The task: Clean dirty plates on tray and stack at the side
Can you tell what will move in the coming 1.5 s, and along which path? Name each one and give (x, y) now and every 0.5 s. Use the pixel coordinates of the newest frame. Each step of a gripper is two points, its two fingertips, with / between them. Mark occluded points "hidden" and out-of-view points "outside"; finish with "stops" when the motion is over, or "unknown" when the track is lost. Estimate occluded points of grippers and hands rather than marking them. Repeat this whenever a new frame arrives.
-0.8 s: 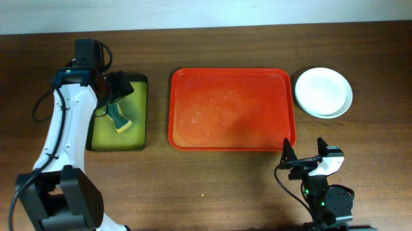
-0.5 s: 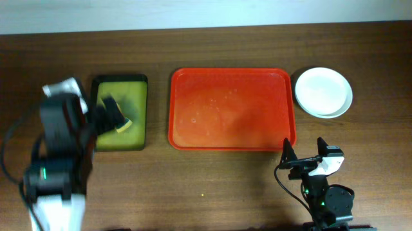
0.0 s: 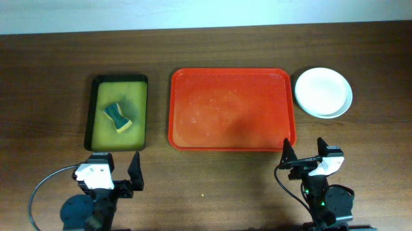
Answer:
robot's left gripper: (98, 152)/(136, 152) (101, 138)/(139, 141) (95, 150)/(129, 143) (95, 150)/(129, 143)

